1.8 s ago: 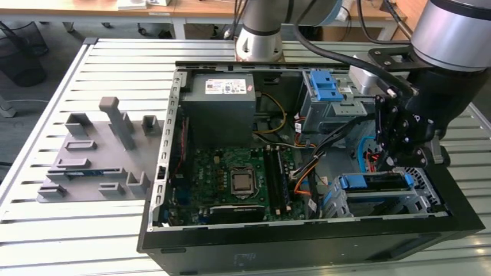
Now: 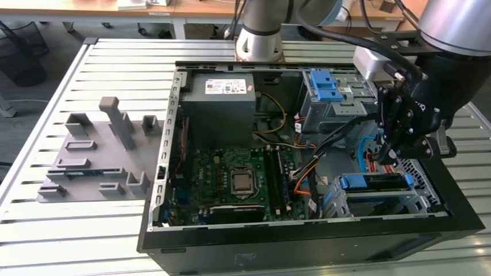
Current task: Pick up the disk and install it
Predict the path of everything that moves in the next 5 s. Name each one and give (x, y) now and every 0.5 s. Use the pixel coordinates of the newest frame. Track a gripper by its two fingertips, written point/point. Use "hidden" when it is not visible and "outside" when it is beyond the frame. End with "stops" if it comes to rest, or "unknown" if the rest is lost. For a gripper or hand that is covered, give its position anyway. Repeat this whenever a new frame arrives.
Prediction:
gripper: (385, 161)/(385, 161) (386, 158)/(386, 158) (384, 154)/(384, 155) (382, 150)/(382, 151) (382, 146)/(382, 147) (382, 142)/(382, 142) (382, 138)/(382, 138) (381, 137)/(382, 138) (381, 136)/(381, 137) (379, 134)/(380, 135) (377, 130)/(379, 134)

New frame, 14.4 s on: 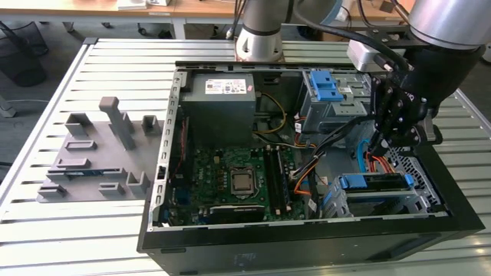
gripper: (376, 148)/(378, 151) (376, 148)/(378, 151) (373, 143)/(375, 146) (375, 148)/(376, 151) (376, 151)/(377, 154) (376, 151)/(377, 154) (376, 150)/(377, 154) (377, 156)/(378, 159) (377, 158)/(378, 161) stops

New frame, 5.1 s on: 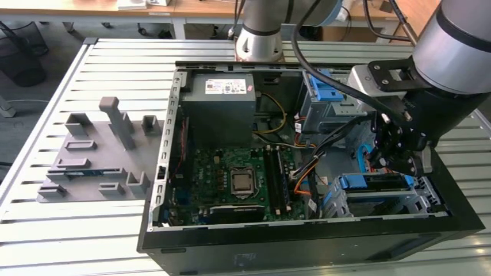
gripper: (375, 161)/(377, 164) (375, 160)/(376, 163) (375, 161)/(376, 164) (376, 164)/(378, 168) (377, 167)/(378, 170) (377, 168)/(378, 171) stops

